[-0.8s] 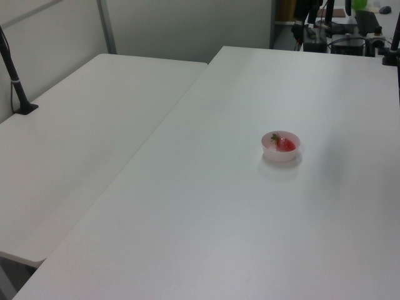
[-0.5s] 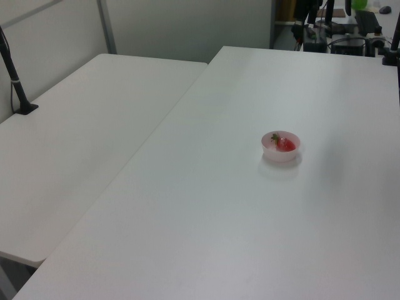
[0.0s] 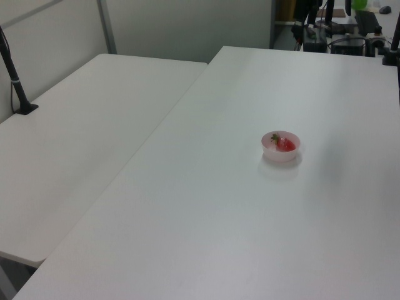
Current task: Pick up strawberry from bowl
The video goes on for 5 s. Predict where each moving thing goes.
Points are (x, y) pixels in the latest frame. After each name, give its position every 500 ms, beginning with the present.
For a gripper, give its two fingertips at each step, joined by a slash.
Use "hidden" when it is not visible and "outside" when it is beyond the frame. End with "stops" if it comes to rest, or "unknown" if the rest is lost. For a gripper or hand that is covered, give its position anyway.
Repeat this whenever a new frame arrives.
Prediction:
gripper: (310, 25)/(298, 34) (304, 42)/(305, 52) (290, 86)/(295, 98) (282, 125)/(277, 138) (279, 141)/(275, 149) (280, 136)/(274, 151) (282, 138)/(276, 154) (281, 144)/(277, 154) (279, 140)/(275, 149) (296, 130)/(282, 147) (301, 130)/(279, 143)

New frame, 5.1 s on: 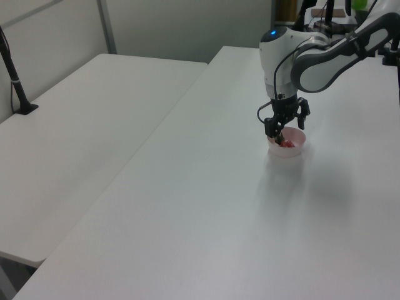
red strawberry: (285, 144) (285, 143) (283, 147) (286, 145) (286, 142) (284, 126) (307, 102) (327, 92) (333, 100) (334, 106) (334, 106)
gripper: (300, 130)/(279, 143) (297, 134)/(275, 147) (296, 139)/(274, 152) (291, 147)/(281, 153) (289, 143)/(279, 148) (284, 127)/(275, 133) (304, 99)/(300, 106) (325, 93)/(322, 99) (333, 96)/(330, 102) (333, 90)/(328, 103) (328, 67)/(320, 78)

